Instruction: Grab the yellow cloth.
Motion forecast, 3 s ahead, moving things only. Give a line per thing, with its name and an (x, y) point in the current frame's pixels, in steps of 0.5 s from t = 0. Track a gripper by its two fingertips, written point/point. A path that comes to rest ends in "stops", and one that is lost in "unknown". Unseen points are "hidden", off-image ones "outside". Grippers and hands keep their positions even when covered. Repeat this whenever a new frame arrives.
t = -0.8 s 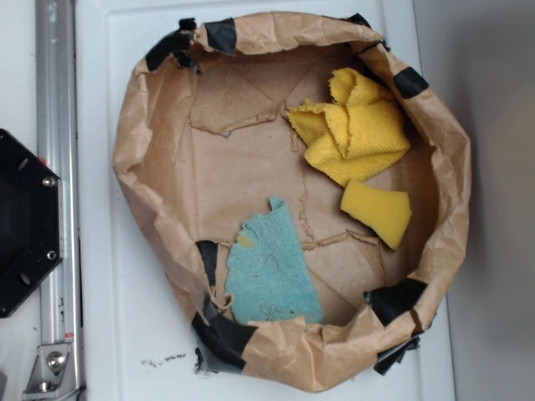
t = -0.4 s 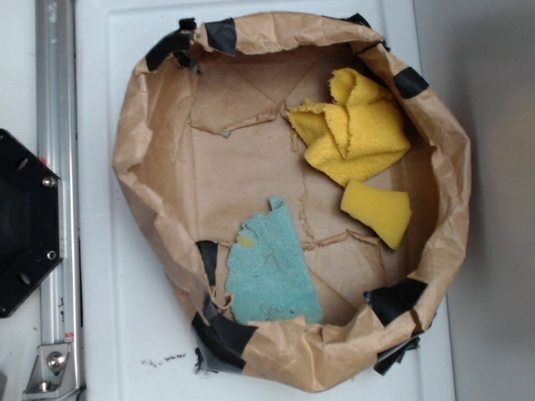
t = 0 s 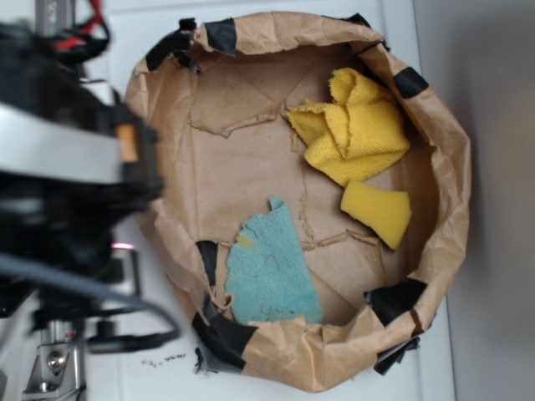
yellow sponge: (379, 211) (379, 211) (379, 211) (379, 211) (379, 211) (373, 204) (368, 197)
black robot gripper: (130, 138)/(117, 259) (250, 107)/(261, 217) (324, 88)/(350, 187) (329, 89)/(358, 174) (334, 90)/(366, 160) (338, 96)/(361, 146) (341, 103)/(355, 133)

